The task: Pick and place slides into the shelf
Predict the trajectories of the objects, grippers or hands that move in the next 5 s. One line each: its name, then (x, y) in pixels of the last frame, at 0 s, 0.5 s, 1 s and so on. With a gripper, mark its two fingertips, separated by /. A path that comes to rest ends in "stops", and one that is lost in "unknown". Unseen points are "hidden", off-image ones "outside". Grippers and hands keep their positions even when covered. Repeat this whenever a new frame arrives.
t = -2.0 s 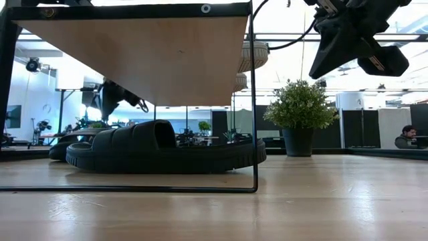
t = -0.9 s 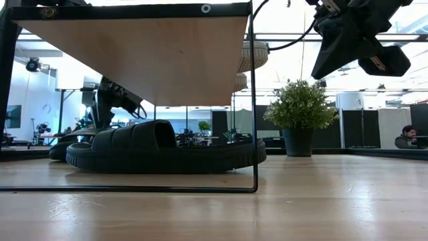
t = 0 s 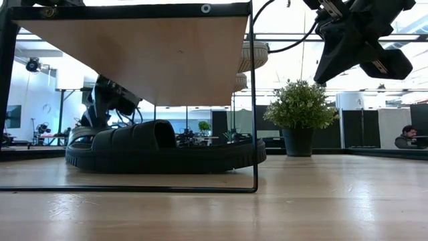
black slide sandal: (98, 145) (99, 144) (100, 142) (83, 125) (98, 84) (137, 34) (182, 14) (211, 8) (224, 5) (229, 4) (235, 3)
robot's left gripper: (94, 126)/(97, 116) (93, 134)/(96, 124) (89, 133)/(90, 128) (70, 113)/(70, 113) (90, 81)/(90, 81) outside outside outside outside outside outside
robot's right gripper: (318, 82)/(318, 82) (316, 81)/(316, 81) (316, 81)/(316, 81) (316, 81)/(316, 81) (313, 81)/(313, 81) (297, 63)/(297, 63) outside outside outside outside outside

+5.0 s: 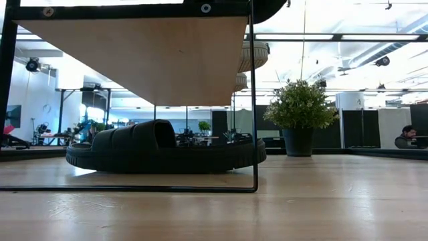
black slide sandal: (235, 3) (235, 3) (251, 1) (343, 31) (399, 25) (415, 30) (397, 72) (391, 104) (384, 133) (381, 147) (381, 147)
robot's left gripper: outside outside outside (128, 27)/(126, 21) (109, 40)/(104, 27) (109, 38)/(104, 23) (108, 37)/(105, 22) (108, 37)/(105, 22) (109, 37)/(105, 22) (110, 39)/(106, 25) (116, 45)/(112, 40)
robot's right gripper: outside outside outside outside outside outside outside (402, 33)/(418, 45) (366, 45)/(386, 51) outside outside

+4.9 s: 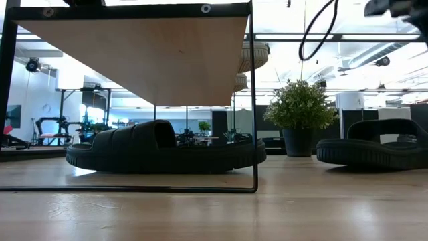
robot's left gripper: (115, 45)/(112, 39) (111, 46)/(104, 32) (87, 14)/outside (88, 17)/outside (94, 25)/(84, 5) (105, 52)/(95, 32) (108, 67)/(97, 47) (106, 52)/(93, 30) (101, 68)/(85, 50) stops
robot's right gripper: outside outside (417, 78)/(418, 78) (393, 74)/(394, 74) (403, 82)/(404, 83) outside outside outside outside (411, 133)/(412, 134) (419, 128)/(420, 127)

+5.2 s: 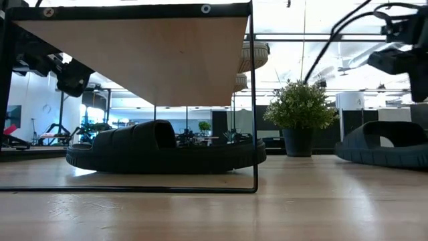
robot's right gripper: (418, 102)/(419, 101) (391, 109)/(392, 109) (421, 134)/(422, 133) (405, 129)/(407, 129) (375, 101)/(380, 102) (305, 58)/(326, 69) (268, 13)/(283, 31) outside outside outside outside

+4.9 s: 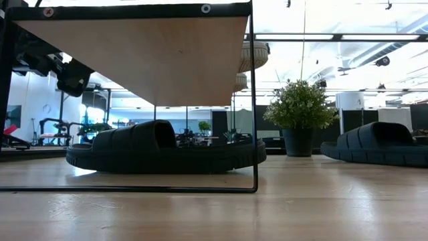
black slide sandal: (387, 147) (387, 147) (387, 147) (387, 147) (387, 147) (386, 146) (386, 144) (364, 132) (352, 112) (349, 125) (347, 138)
robot's right gripper: outside outside (340, 52)/(358, 68) (366, 86)/(391, 97) (365, 114)/(391, 122) (360, 128)/(385, 134) (362, 131)/(367, 132) (330, 118)/(330, 118) (324, 94)/(325, 94) (326, 93)/(327, 93) (328, 105)/(337, 112)

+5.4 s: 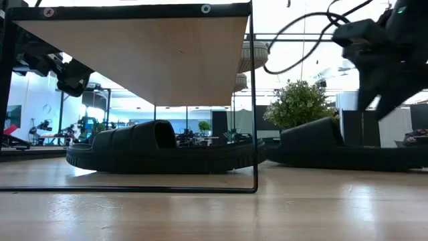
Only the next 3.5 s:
black slide sandal: (345, 148) (345, 148) (345, 148) (328, 147) (297, 147) (264, 146) (255, 147) (248, 146)
robot's right gripper: (356, 112)/(369, 119) outside outside outside (385, 148)/(385, 148) (330, 140)/(330, 140) (338, 141)/(338, 141) (325, 145)/(325, 145)

